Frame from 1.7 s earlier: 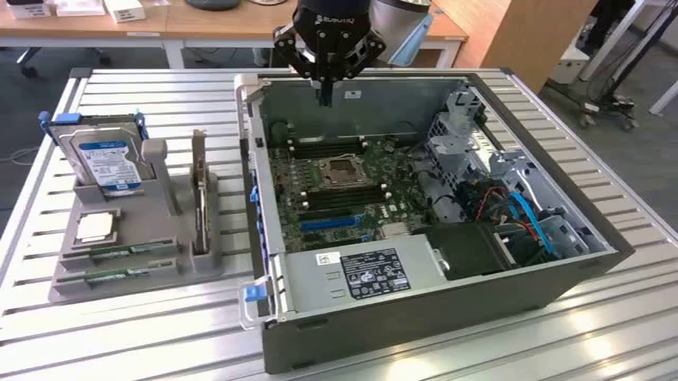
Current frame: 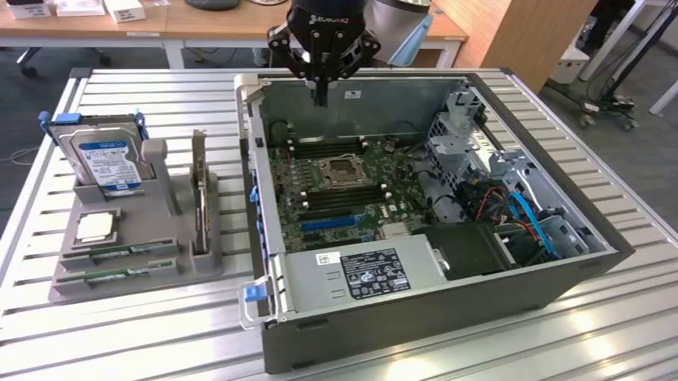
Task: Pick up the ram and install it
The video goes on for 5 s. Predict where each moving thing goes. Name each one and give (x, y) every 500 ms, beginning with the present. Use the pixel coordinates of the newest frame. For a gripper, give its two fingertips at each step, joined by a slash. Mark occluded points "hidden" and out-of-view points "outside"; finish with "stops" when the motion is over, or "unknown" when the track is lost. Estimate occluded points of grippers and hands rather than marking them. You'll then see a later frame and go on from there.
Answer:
gripper: (319, 102)/(319, 102) (314, 102)/(314, 102) (309, 102)/(309, 102) (303, 102)/(303, 102) (297, 103)/(297, 103) (291, 103)/(291, 103) (284, 103)/(284, 103) (278, 103)/(278, 103) (271, 104)/(270, 104) (263, 104)/(263, 104) (256, 104)/(256, 104)

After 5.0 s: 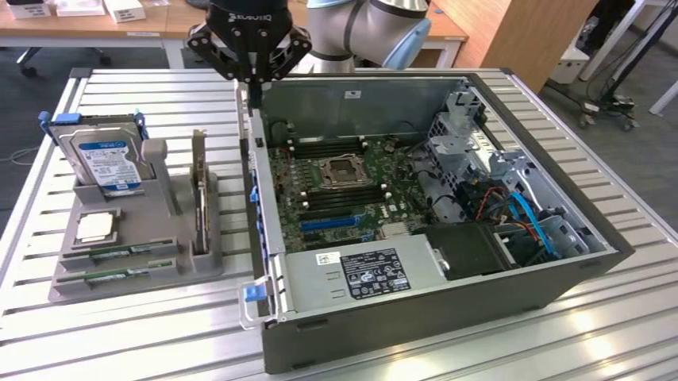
gripper: (256, 104)/(256, 104) (249, 104)/(249, 104) (242, 105)/(242, 105) (234, 105)/(234, 105) (226, 105)/(226, 105) (218, 105)/(218, 105) (210, 106)/(209, 106) (202, 106)/(201, 106) (193, 106)/(193, 106) (184, 107)/(183, 107) (174, 107)/(174, 107)

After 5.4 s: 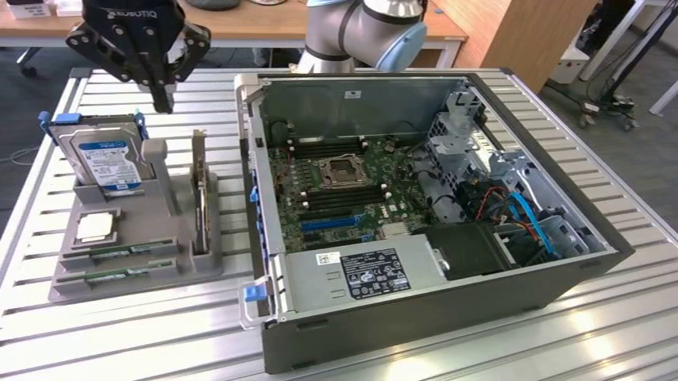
gripper: (166, 107)/(166, 107) (156, 108)/(156, 108) (145, 108)/(145, 108) (134, 108)/(134, 108) (123, 109)/(123, 109) (112, 109)/(112, 109) (102, 109)/(102, 109) (99, 109)/(99, 109) (98, 110)/(98, 110) (96, 113)/(96, 113) (95, 116)/(95, 116)

